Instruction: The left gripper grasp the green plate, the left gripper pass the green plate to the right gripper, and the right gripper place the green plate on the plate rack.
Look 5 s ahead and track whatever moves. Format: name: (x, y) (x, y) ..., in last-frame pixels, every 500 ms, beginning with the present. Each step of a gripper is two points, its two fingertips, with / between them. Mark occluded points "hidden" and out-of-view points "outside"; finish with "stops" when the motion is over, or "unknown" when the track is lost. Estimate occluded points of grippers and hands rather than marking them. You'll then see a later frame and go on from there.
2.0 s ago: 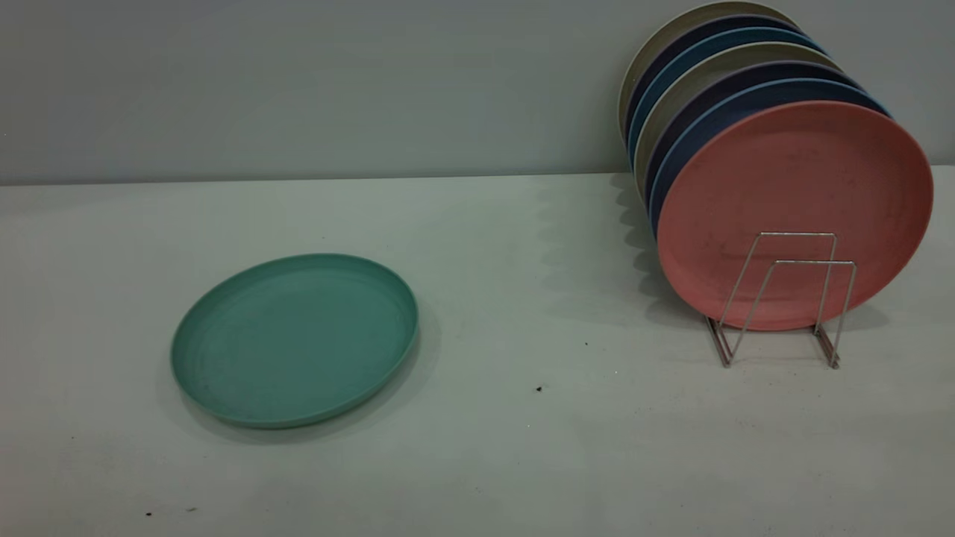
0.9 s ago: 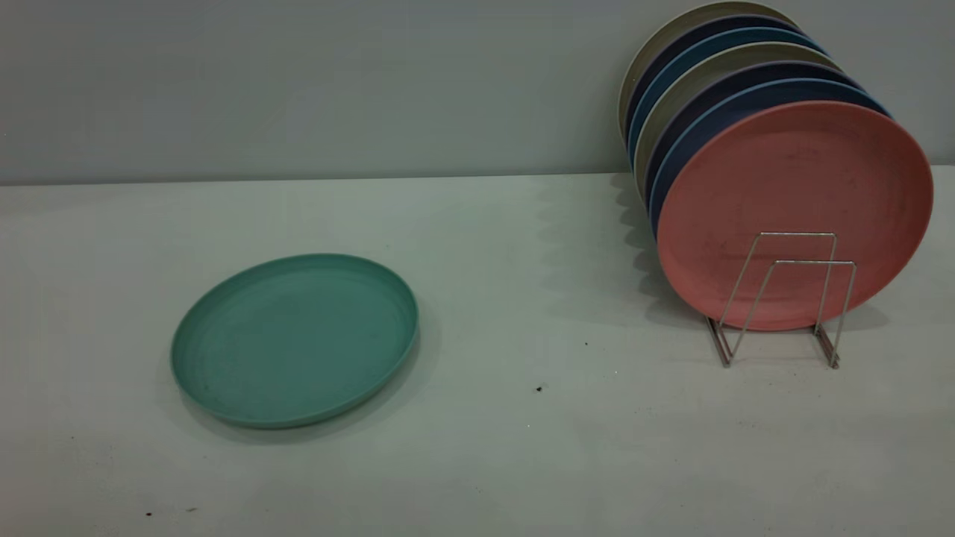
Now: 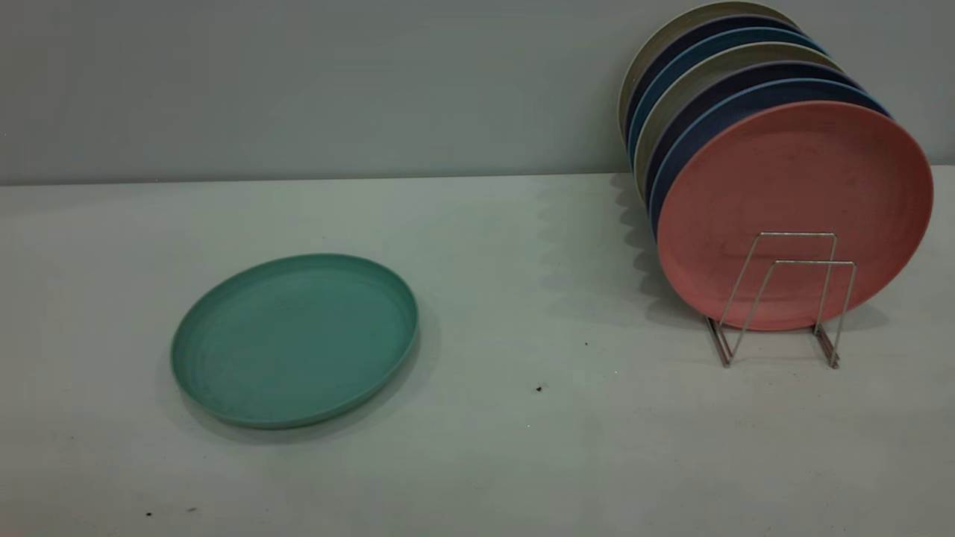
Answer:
green plate: (294, 340) (294, 340) (294, 340) (294, 340) (294, 340) (296, 339) (300, 338) (336, 323) (386, 301) (437, 280) (506, 270)
robot's left gripper: outside outside outside (84, 300)/(141, 288) (127, 382)/(179, 356) (154, 391)/(201, 362) (190, 388)/(227, 362) (206, 374)/(207, 373) (208, 288)/(209, 288) (323, 261)/(324, 261) (364, 260)/(365, 260)
robot's right gripper: outside outside outside outside outside outside outside outside outside (772, 223)/(802, 230) (690, 234)/(713, 245)

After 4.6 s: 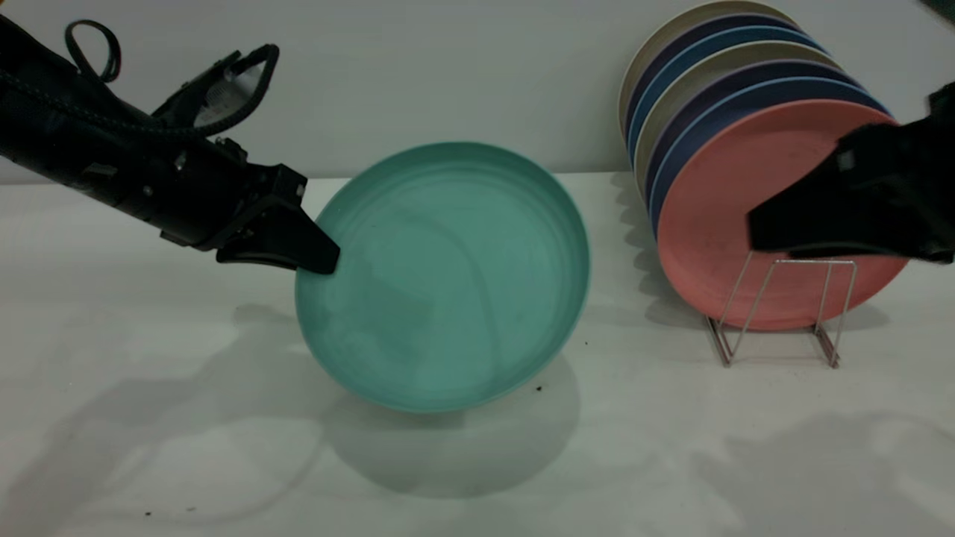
green plate: (443, 277) (515, 268) (586, 260) (604, 255) (619, 254) (624, 261) (667, 273) (780, 241) (878, 176) (870, 143) (861, 110)
robot's left gripper: (328, 259)/(329, 259) (375, 258)/(376, 258) (450, 249)/(452, 248) (471, 241)/(472, 240) (459, 252)/(479, 243) (401, 292)/(442, 281) (188, 377)/(230, 376) (165, 351)/(212, 345) stops
robot's right gripper: (757, 230)/(787, 236) (688, 232)/(711, 244) (693, 249)/(717, 259) (703, 251)/(711, 254) (713, 256)/(720, 259) (713, 257)/(720, 259) (726, 267)/(732, 266) (868, 167)/(869, 159) (943, 65)/(942, 54) (913, 10)/outside (902, 12)/(900, 2)

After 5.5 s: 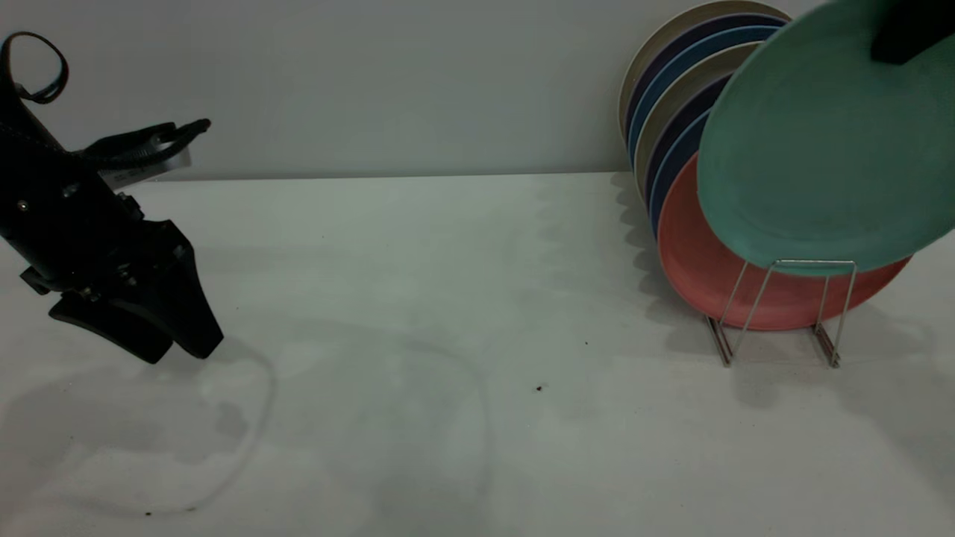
green plate: (851, 131) (839, 169) (819, 180) (807, 235) (812, 242) stops
robot's left gripper: (165, 348)/(212, 343) (165, 348)/(212, 343) (165, 348)/(212, 343) (165, 347)/(212, 342) (105, 357)/(161, 356) outside/(38, 278) outside outside outside outside outside
robot's right gripper: (883, 57)/(881, 47) (866, 96)/(864, 87) (853, 106)/(850, 90) (847, 128)/(842, 103) (832, 131)/(852, 122) (918, 196)/(954, 198) outside outside outside outside outside

